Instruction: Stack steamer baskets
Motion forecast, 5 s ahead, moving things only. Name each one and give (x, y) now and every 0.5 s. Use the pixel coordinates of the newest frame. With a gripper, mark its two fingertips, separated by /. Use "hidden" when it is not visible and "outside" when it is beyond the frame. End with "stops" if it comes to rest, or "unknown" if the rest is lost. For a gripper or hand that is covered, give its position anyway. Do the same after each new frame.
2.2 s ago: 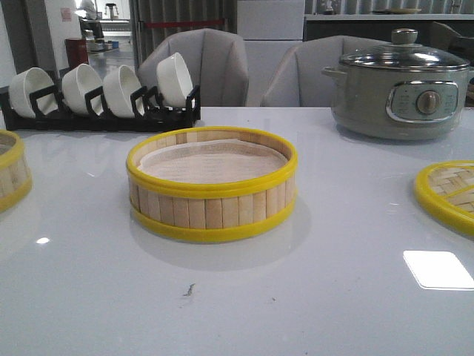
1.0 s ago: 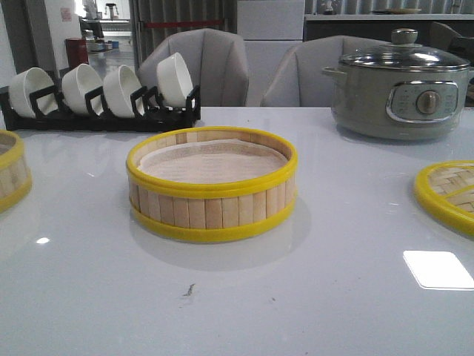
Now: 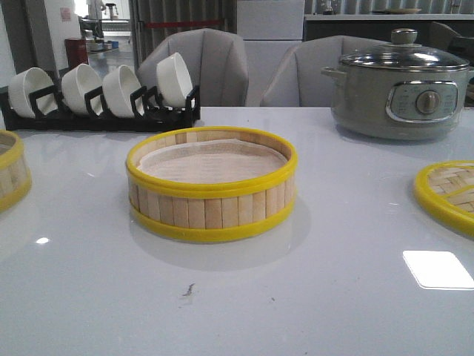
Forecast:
yellow-rimmed bamboo steamer basket: (12, 171) (12, 171) (12, 171) (12, 171) (12, 171) (12, 171) (12, 171) (12, 171) (12, 171) (12, 171) (23, 152)
left gripper: outside outside outside outside outside outside outside outside outside (0, 130)/(14, 128) (27, 116)/(41, 116)

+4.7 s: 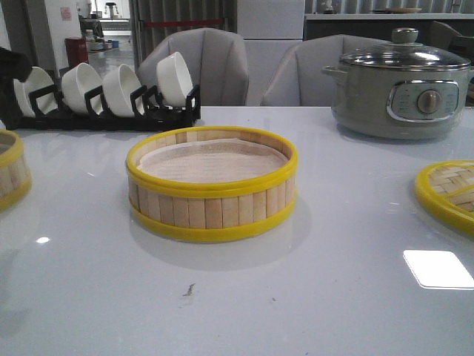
yellow-rimmed bamboo steamer basket: (12, 171) (29, 142) (46, 113) (86, 95) (196, 116) (207, 127) (205, 136) stops
left gripper: (0, 130)/(14, 128) (42, 108)/(56, 109) (83, 87)/(99, 89) (146, 76)/(163, 80) (267, 102)/(285, 106) (280, 116)/(297, 120) (277, 138)/(295, 144) (277, 137)/(295, 142) (269, 134)/(303, 142) outside outside

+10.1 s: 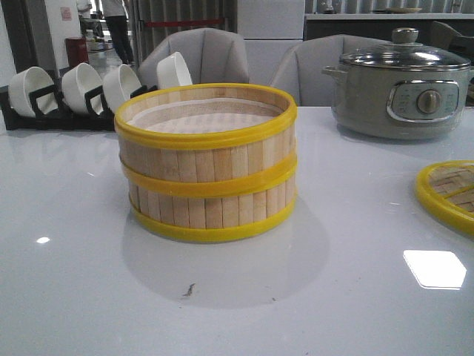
yellow-rimmed woven steamer lid: (452, 195) (452, 195) (451, 195) (451, 195) (443, 164) (389, 91) (255, 59) (200, 99) (202, 103) stops
right gripper: outside outside outside outside (460, 115)/(473, 116) (392, 57)/(414, 59) (249, 22)/(271, 23) (190, 64)/(211, 63) (191, 71)/(212, 69) (188, 75)/(214, 72) outside

